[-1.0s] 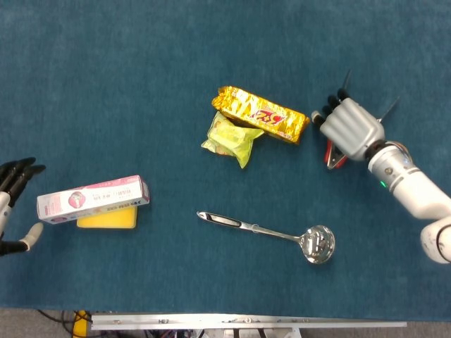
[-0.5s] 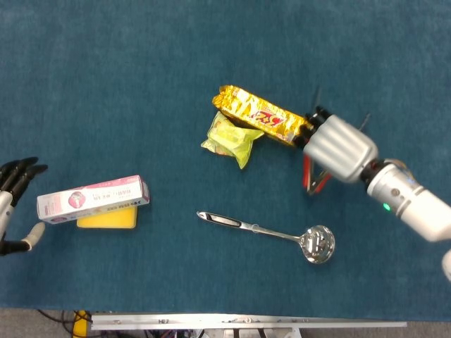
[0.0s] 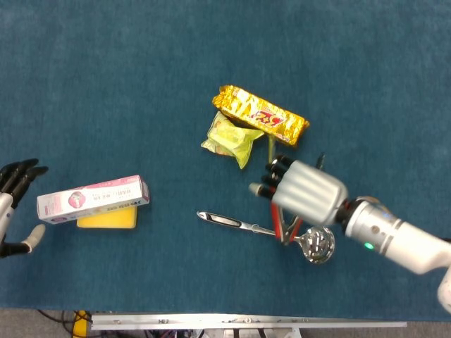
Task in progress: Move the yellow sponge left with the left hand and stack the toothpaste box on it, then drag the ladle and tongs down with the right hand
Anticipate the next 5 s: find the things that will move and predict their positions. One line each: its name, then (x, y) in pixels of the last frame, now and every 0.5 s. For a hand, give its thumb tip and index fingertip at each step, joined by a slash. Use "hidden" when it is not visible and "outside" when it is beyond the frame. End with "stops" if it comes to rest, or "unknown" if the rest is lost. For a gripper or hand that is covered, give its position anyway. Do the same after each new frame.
red-handled metal tongs: (291, 199) (264, 228) (254, 233) (248, 241) stops
gold foil biscuit pack: (260, 115) (260, 115) (260, 115) (260, 115) (260, 115) (259, 114) (254, 107) (249, 102) stops
left robot hand: (43, 226)/(47, 169) (38, 228)/(42, 170) (38, 227)/(42, 170) (37, 228)/(42, 171) (35, 229)/(38, 172) (33, 230)/(36, 173) (28, 231)/(31, 174) (26, 232)/(28, 175) (27, 233)/(29, 176) (23, 234)/(25, 177) (18, 236)/(20, 179)
right robot hand: (278, 205)/(252, 187) (252, 234)/(227, 221) (249, 235)/(216, 218) (257, 208)/(223, 183) (268, 153)/(240, 127) (278, 136)/(250, 97) (286, 123)/(258, 70) (278, 123)/(249, 74) (252, 147)/(222, 117) (237, 158)/(207, 131) (226, 155)/(206, 132)

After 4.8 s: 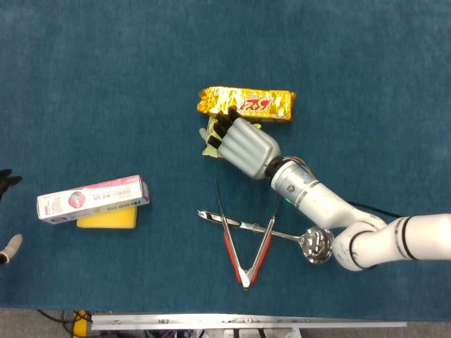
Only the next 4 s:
yellow-green snack packet: (230, 141) (237, 142) (238, 125) (273, 100) (278, 100) stops
left robot hand: (19, 236)/(21, 178) (18, 237)/(19, 180) (18, 236)/(18, 178) (25, 234)/(27, 177) (26, 229)/(27, 172) (24, 208)/(22, 151) (18, 180)/(10, 124) (16, 182)/(6, 126) (19, 190)/(10, 134)
right robot hand: (227, 156)/(202, 130) (225, 154)/(213, 134) (233, 132)/(221, 113) (272, 110)/(256, 79) (293, 112)/(262, 62) (359, 115)/(332, 51) (439, 124)/(431, 60) outside outside

